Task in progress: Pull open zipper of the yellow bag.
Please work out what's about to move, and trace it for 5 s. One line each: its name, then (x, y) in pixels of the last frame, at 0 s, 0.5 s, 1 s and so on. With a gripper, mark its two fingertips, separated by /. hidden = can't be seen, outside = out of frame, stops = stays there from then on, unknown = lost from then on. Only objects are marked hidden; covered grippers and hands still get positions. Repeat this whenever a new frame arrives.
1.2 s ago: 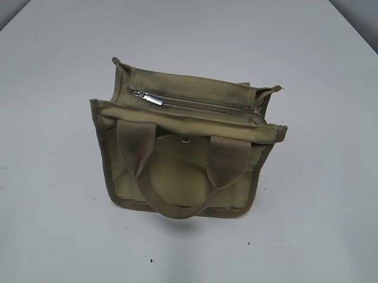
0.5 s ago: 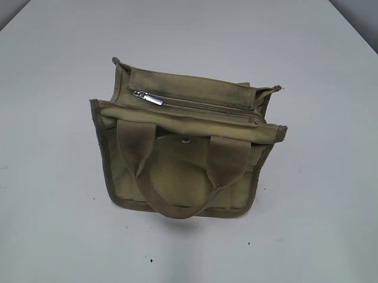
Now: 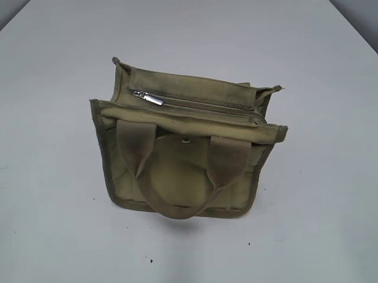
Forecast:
robot's left gripper: outside outside (49, 85)/(61, 66) (123, 88)/(137, 74) (150, 84)/(159, 76) (156, 82)/(157, 81) (159, 81)/(159, 80) (161, 78)/(162, 77) (163, 75)/(164, 74) (163, 76)/(163, 75) (157, 80)/(164, 72)
robot's right gripper: outside outside (301, 152)/(334, 127) (195, 89)/(222, 64) (150, 75)/(167, 54) (146, 96)/(154, 79) (152, 108)/(158, 94) (159, 109)/(159, 109) (244, 124)/(244, 124) (310, 112)/(310, 112) (305, 116)/(315, 111)

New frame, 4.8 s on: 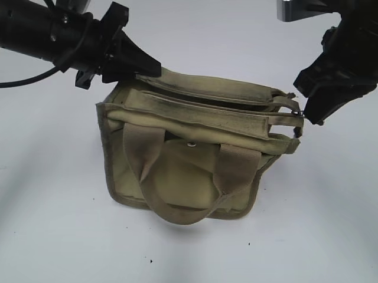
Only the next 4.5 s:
robot's left gripper: (162, 76)/(163, 75) (113, 64)/(136, 54) outside outside stops
robot's right gripper: (309, 120)/(309, 120) (321, 89)/(357, 75) outside outside outside outside outside outside stops

